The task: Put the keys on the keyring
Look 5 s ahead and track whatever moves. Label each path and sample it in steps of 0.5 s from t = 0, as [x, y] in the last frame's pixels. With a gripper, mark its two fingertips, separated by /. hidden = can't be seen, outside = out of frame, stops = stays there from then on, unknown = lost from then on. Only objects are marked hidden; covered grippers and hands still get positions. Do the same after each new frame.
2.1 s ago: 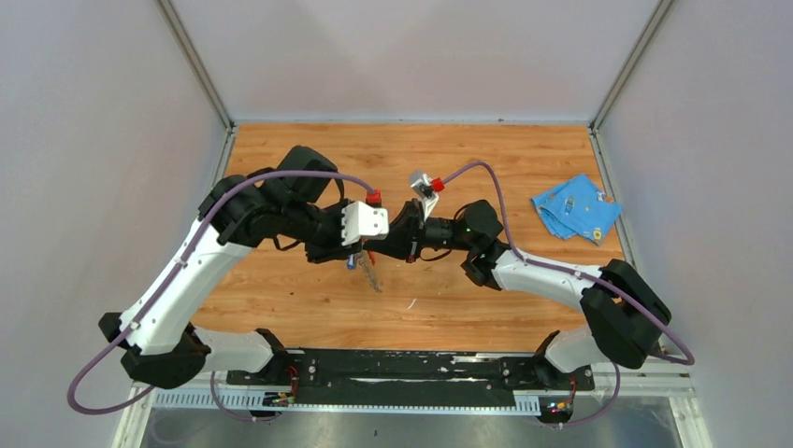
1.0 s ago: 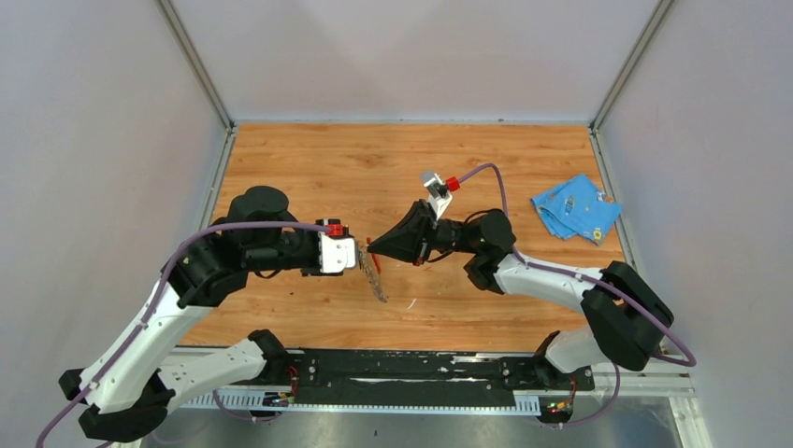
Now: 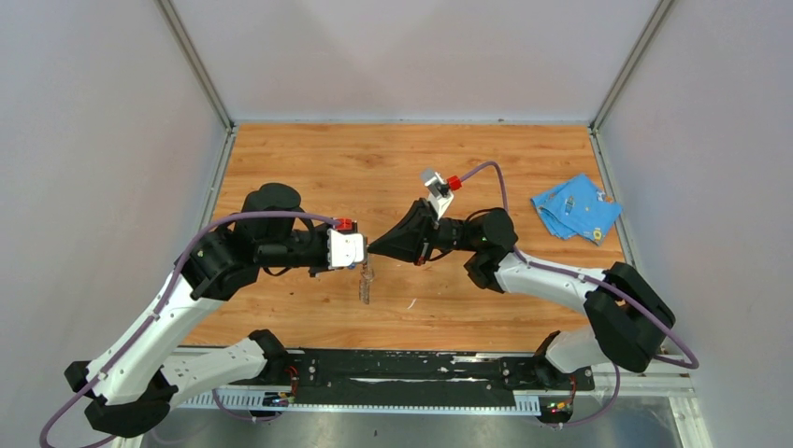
metal keyring plate with red handle: [365, 275] [376, 273] [382, 268] [388, 260] [387, 255] [387, 255] [387, 255] [381, 252] [349, 236] [377, 258] [362, 263]
key with blue tag: hidden hidden hidden [353, 260] [353, 260] [353, 260] [353, 260] [353, 260] hidden hidden [388, 264]
key with black tag: hidden hidden hidden hidden [388, 246] [388, 246] [388, 246] [386, 246] [376, 243] [370, 245] [359, 253]
robot's left gripper: [361, 252]/[361, 252] [363, 255]/[363, 255] [363, 251]/[364, 266] [339, 224]/[344, 238] [296, 200]/[316, 218] [290, 205]/[312, 224] [286, 209]/[311, 231] [279, 203]/[305, 227] [280, 200]/[306, 225] [302, 210]/[322, 245] [338, 233]/[350, 272]
robot's right gripper: [368, 246]/[368, 246] [367, 241]/[367, 241] [369, 238]/[369, 238] [376, 247]/[376, 243] [360, 221]/[372, 206] [380, 226]/[395, 214] [374, 227]/[388, 220] [377, 229]/[379, 228] [369, 225]/[369, 225] [367, 227]/[367, 227] [353, 238]/[353, 238]

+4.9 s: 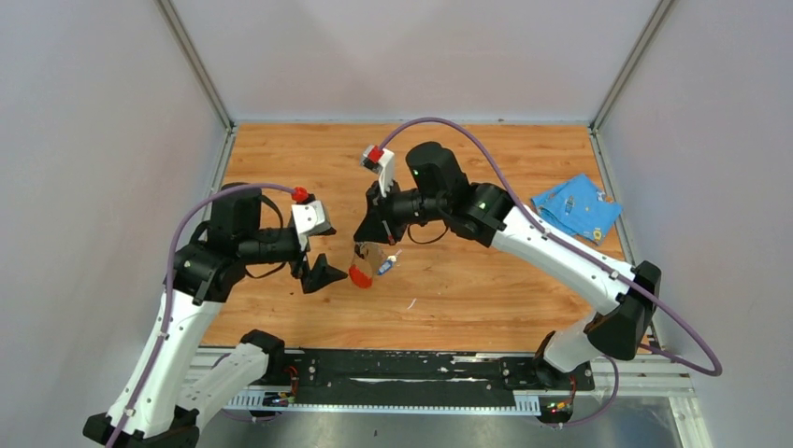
metal keyring plate with red handle: [363, 264] [356, 261] [353, 270] [356, 272] [368, 262] [368, 259] [363, 252] [352, 235] [341, 217] [332, 205] [330, 204]
key with black tag: [359, 252] [357, 259] [359, 259] [355, 259] [357, 254] [355, 258] [349, 257] [334, 231] [319, 204] [308, 187] [306, 187]
robot's left gripper: [337, 233]/[348, 273] [342, 240]/[352, 269] [346, 242]/[355, 273] [351, 255]/[357, 282] [351, 259]/[351, 259] [353, 262]/[353, 262] [355, 258]/[355, 258] [355, 245]/[355, 263] [308, 196]/[329, 245] [331, 222]/[335, 255] [334, 221]/[336, 231]
robot's right gripper: [355, 237]/[355, 237] [351, 241]/[351, 241] [354, 244]/[354, 244] [351, 242]/[351, 242] [349, 239]/[349, 239] [383, 250]/[395, 218] [382, 275]/[380, 250] [375, 259]/[375, 259] [363, 235]/[363, 235] [334, 186]/[334, 186] [334, 195]/[334, 195]

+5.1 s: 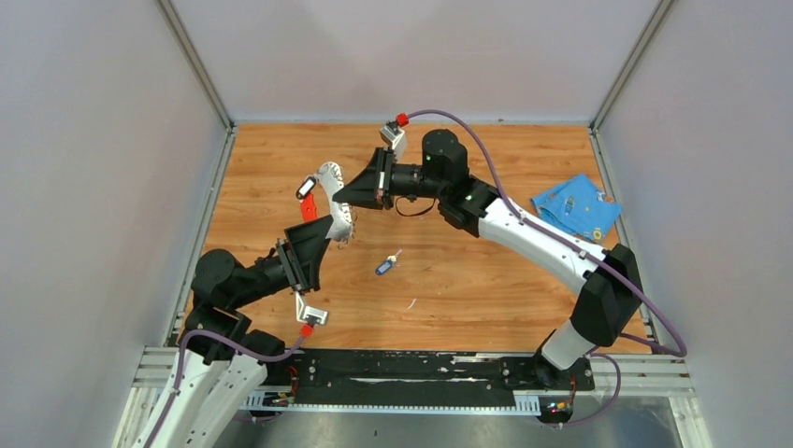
metal keyring plate with red handle: [330, 204] [327, 210] [325, 211] [322, 218] [326, 226] [343, 250] [339, 255] [337, 262] [334, 264] stops
key with black tag: [306, 187] [305, 194] [304, 196] [299, 202] [314, 208] [340, 265] [346, 274] hidden hidden hidden hidden
robot's left gripper: [334, 218]/[336, 227] [341, 227]/[341, 231] [334, 235]/[337, 244] [341, 236]/[341, 237] [337, 232]/[337, 232] [342, 238]/[342, 238] [349, 239]/[349, 239] [351, 244]/[351, 244] stops
robot's right gripper: [334, 197]/[334, 197] [333, 205]/[333, 205] [332, 206]/[332, 206] [328, 213]/[328, 213] [336, 213]/[343, 214] [380, 248]/[391, 199] [352, 292]/[349, 245] [343, 261]/[342, 232] [339, 257]/[338, 240] [339, 248]/[338, 244] [340, 249]/[339, 239]

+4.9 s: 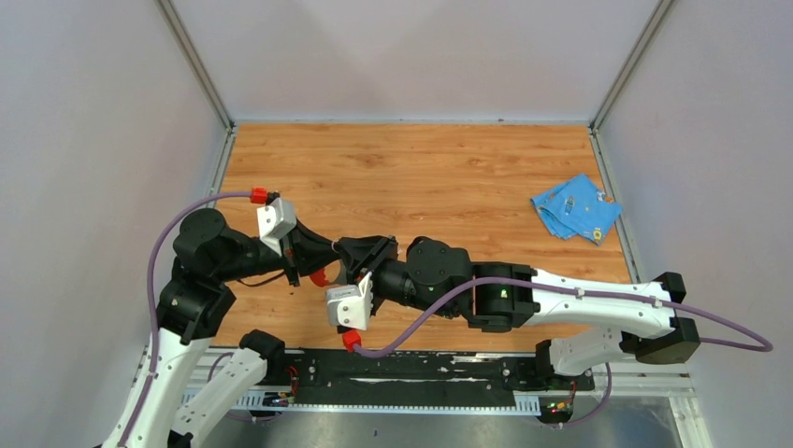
metal keyring plate with red handle: [332, 267] [330, 269] [328, 270] [332, 278] [341, 289] [350, 300] [359, 308] [350, 315] [357, 311] [345, 307] [341, 307]
key with black tag: hidden hidden hidden hidden hidden [364, 316] [348, 332] [349, 332] [383, 325] hidden hidden
robot's left gripper: [349, 249]/[349, 249] [348, 250]/[348, 250] [347, 252]/[347, 252] [347, 251]/[347, 251] [345, 255]/[345, 255] [341, 259]/[344, 274] [345, 270]/[347, 281] [347, 278]/[347, 284] [342, 274]/[344, 295] [348, 284]/[348, 291] [345, 279]/[345, 288]
robot's right gripper: [340, 250]/[339, 240] [339, 249]/[338, 239] [340, 262]/[337, 242] [338, 256]/[337, 248] [338, 253]/[338, 253] [354, 270]/[354, 270] [353, 284]/[353, 284] [348, 285]/[348, 285] [352, 284]/[352, 284] [348, 280]/[348, 280] [341, 281]/[341, 281]

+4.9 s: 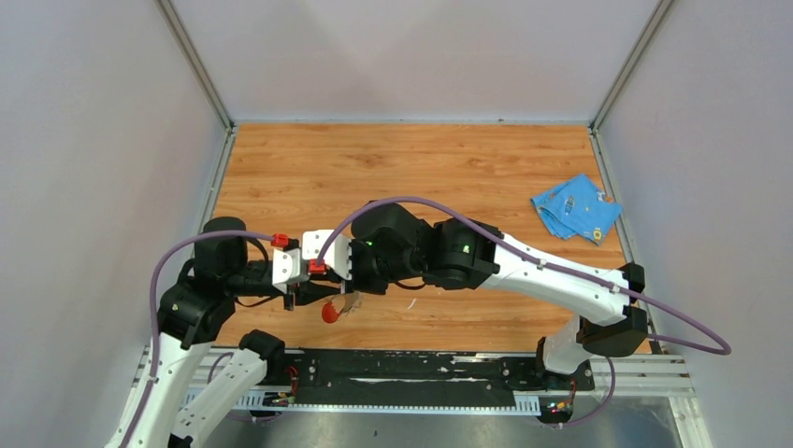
metal keyring plate with red handle: [339, 307] [352, 311] [357, 312] [357, 312] [354, 313] [354, 308] [354, 303] [354, 299] [354, 295] [349, 295] [354, 290]
key with black tag: hidden [361, 318] [367, 319] [368, 321] [364, 328] [363, 314] [363, 305] [363, 302] [363, 298] [349, 305] hidden
robot's left gripper: [345, 279]/[345, 288] [343, 283]/[343, 284] [342, 278]/[343, 285] [343, 279]/[344, 287] [343, 286]/[343, 286] [345, 283]/[345, 283] [344, 277]/[344, 277] [345, 270]/[345, 270] stops
robot's right gripper: [342, 281]/[342, 281] [341, 283]/[341, 283] [345, 286]/[345, 286] [345, 287]/[345, 287] [342, 288]/[342, 288] [347, 289]/[347, 273] [368, 278]/[368, 261] [358, 277]/[356, 259] [354, 275]/[353, 264] [349, 277]/[348, 262] [345, 265]/[345, 265]

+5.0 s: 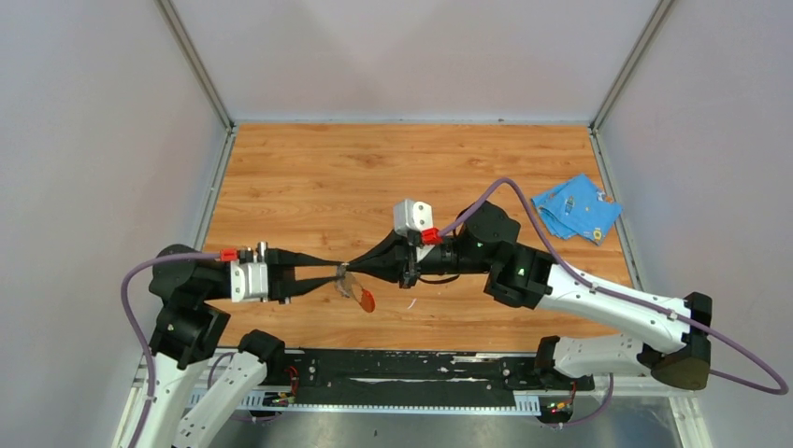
metal keyring plate with red handle: [354, 290] [354, 284] [364, 274] [373, 280] [381, 294] [378, 300] [370, 316] [368, 309] [365, 306] [362, 310] [368, 313]
key with black tag: hidden hidden hidden hidden hidden [365, 312] [365, 341] [359, 309] [357, 318] [348, 333] [361, 340]
robot's left gripper: [344, 263]/[345, 271] [343, 266]/[344, 282] [345, 263]/[348, 283] [341, 255]/[347, 276] [338, 253]/[347, 281] [350, 270]/[354, 288] [355, 281]/[356, 290] [355, 291]/[355, 301] [350, 287]/[350, 291] stops
robot's right gripper: [346, 264]/[346, 264] [356, 261]/[356, 261] [351, 256]/[351, 256] [362, 249]/[362, 249] [376, 271]/[376, 271] [369, 288]/[369, 288] [360, 291]/[360, 291] [351, 290]/[351, 290] [347, 288]/[347, 288] [348, 290]/[348, 290] [347, 298]/[348, 293]

